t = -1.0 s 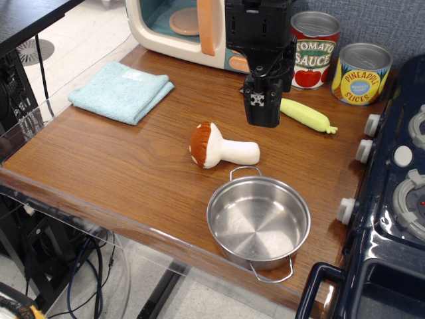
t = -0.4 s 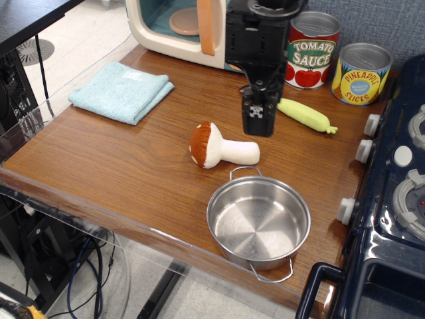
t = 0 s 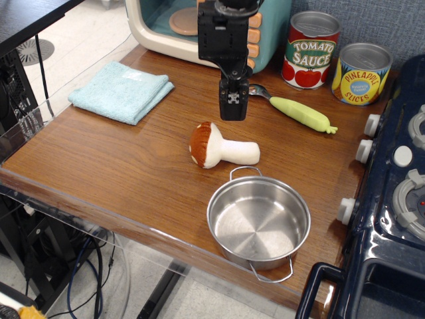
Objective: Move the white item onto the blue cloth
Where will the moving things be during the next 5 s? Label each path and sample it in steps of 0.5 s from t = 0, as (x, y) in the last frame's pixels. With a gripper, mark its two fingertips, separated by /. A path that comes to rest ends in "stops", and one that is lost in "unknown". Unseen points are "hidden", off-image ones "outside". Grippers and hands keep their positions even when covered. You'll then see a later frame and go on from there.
white plush mushroom with brown cap: (221, 148) (216, 149) (214, 152) (214, 145) (216, 104) (178, 38) (132, 15) (115, 48) (108, 73) stops
black robot gripper: (232, 118)/(237, 88) (220, 143)/(226, 112) (218, 169)/(222, 146) (220, 162)/(225, 146) (222, 120)/(226, 105) (186, 54)/(185, 40) (143, 28)/(139, 15) (125, 60)/(121, 47) (118, 84)/(114, 71) (120, 83)/(114, 66) (120, 76)/(112, 54)

